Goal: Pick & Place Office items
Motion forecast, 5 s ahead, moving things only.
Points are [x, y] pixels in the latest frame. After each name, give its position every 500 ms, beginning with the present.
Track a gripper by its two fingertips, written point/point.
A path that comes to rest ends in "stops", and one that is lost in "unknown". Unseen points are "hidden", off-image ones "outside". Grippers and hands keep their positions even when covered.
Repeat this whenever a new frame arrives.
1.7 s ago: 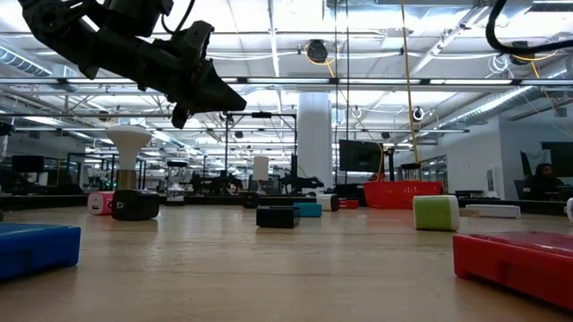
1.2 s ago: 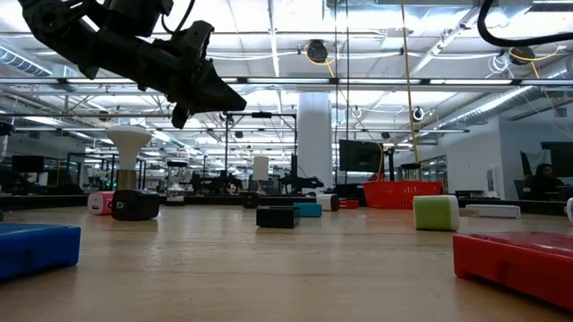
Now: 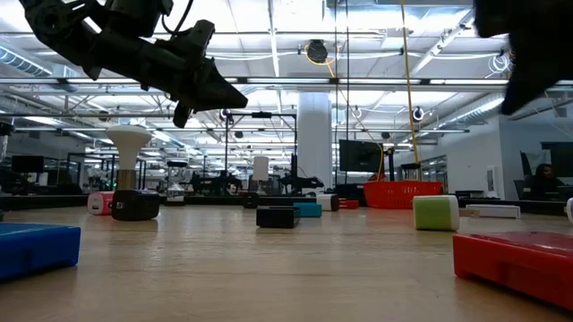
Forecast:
teal USB flash drive: [307, 209] [307, 209] [307, 209] [307, 209] [307, 209] [307, 209] [307, 209] [308, 210] [305, 187] [293, 97] [292, 18]
robot's left gripper: [247, 102]/[248, 101] [247, 102]/[248, 101] [247, 102]/[248, 101] [247, 102]/[248, 101] [247, 102]/[248, 101] [248, 99]/[249, 98] [248, 100]/[249, 98] [245, 102]/[246, 101] [236, 98]/[237, 96] [225, 13]/[225, 10] outside
robot's right gripper: [501, 117]/[502, 117] [409, 133]/[409, 133] [406, 141]/[406, 141] [394, 150]/[394, 150] [373, 162]/[377, 166] [302, 169]/[326, 182] [297, 184]/[330, 196] [297, 213]/[329, 221] [308, 210]/[324, 214] [289, 86]/[299, 101] outside/[295, 20]

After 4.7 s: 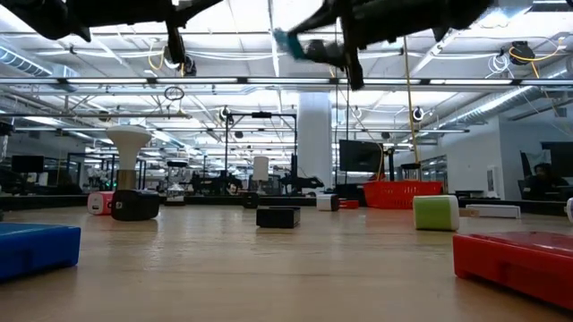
teal USB flash drive: [288, 43] [294, 2] hidden hidden hidden hidden hidden hidden hidden hidden hidden
robot's right gripper: [289, 34]/[294, 54] outside/[295, 5] outside outside outside outside outside outside [296, 9]/[295, 38] [296, 26]/[296, 27] [296, 25]/[296, 26]

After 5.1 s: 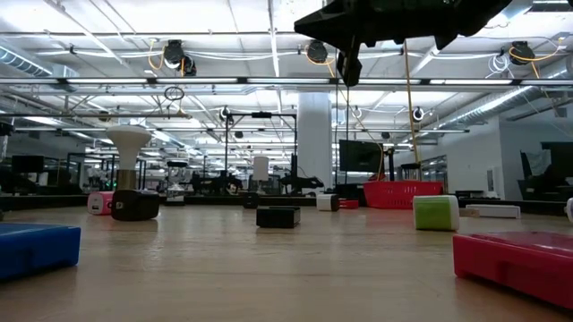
robot's left gripper: outside outside outside outside outside outside [204, 16]/[204, 15] [232, 102]/[232, 100] [200, 133]/[206, 123] [129, 160]/[157, 145] [123, 196]/[152, 189]
robot's right gripper: [296, 25]/[296, 27] [295, 21]/[295, 22] [295, 19]/[295, 20] [294, 17]/[294, 19] [294, 17]/[294, 19] outside/[294, 1] [336, 76]/[336, 76] [404, 104]/[404, 104] [405, 118]/[405, 119] [391, 123]/[392, 123] [384, 118]/[384, 118]

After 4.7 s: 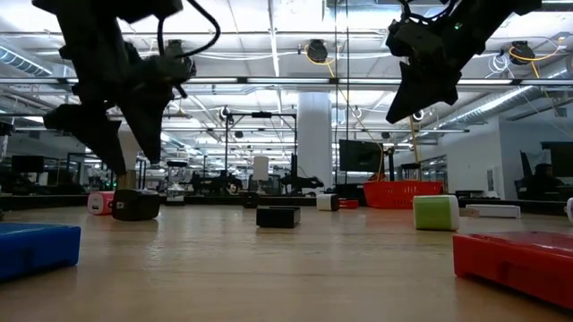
black wall charger: [135, 205] [135, 205] [150, 206] [151, 206] [230, 187] [300, 182] [328, 206] stops
robot's left gripper: [125, 178]/[158, 167] [129, 198]/[153, 192] [137, 220]/[168, 211] [128, 221]/[149, 216] [253, 158]/[262, 152] [316, 196]/[324, 192] [301, 207]/[313, 203] [280, 138]/[284, 132] [245, 109]/[245, 109] [223, 105]/[223, 105] [222, 107]/[222, 106]
robot's right gripper: [388, 122]/[389, 122] [384, 118]/[384, 118] [382, 116]/[382, 117] [382, 116]/[382, 117] [383, 111]/[383, 111] [383, 102]/[383, 102] [383, 102]/[383, 102] [374, 95]/[374, 95] [358, 133]/[359, 134] [351, 148]/[359, 153] [334, 152]/[348, 161]

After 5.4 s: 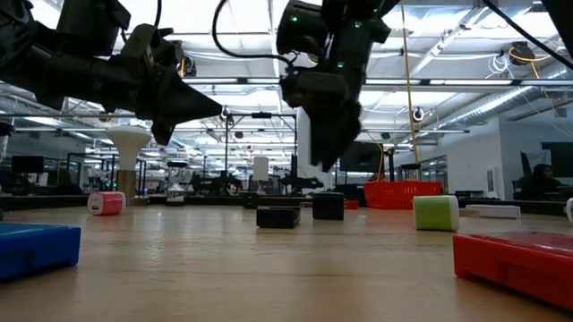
black wall charger: [328, 206] [328, 206] [328, 206] [322, 194] [295, 154] [295, 178] [302, 195] [307, 202] [307, 202] [307, 202] [314, 202]
robot's right gripper: [313, 170]/[324, 176] [315, 190]/[321, 192] [320, 203]/[324, 203] [313, 204]/[317, 204] [280, 142]/[286, 149] [291, 171]/[297, 177] [286, 186]/[292, 191] [285, 183]/[295, 192] [322, 152]/[332, 164] [327, 153]/[332, 156] [308, 176]/[332, 184]

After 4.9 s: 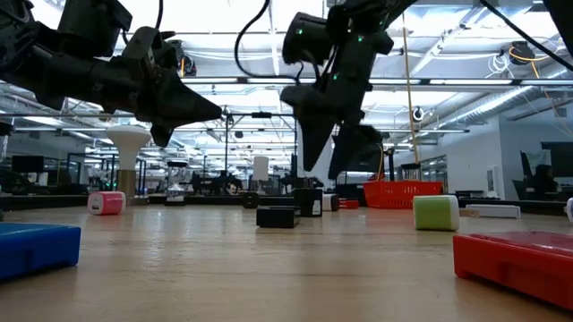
black wall charger: [307, 202] [341, 204] [369, 205] [369, 205] [369, 205] [372, 206] hidden hidden hidden hidden hidden
robot's right gripper: [309, 173]/[332, 181] [308, 199]/[328, 203] [319, 182]/[327, 185] [351, 148]/[375, 158] [361, 193]/[385, 194] [366, 196]/[384, 197] [371, 209]/[385, 209] [491, 86]/[500, 94] outside outside outside

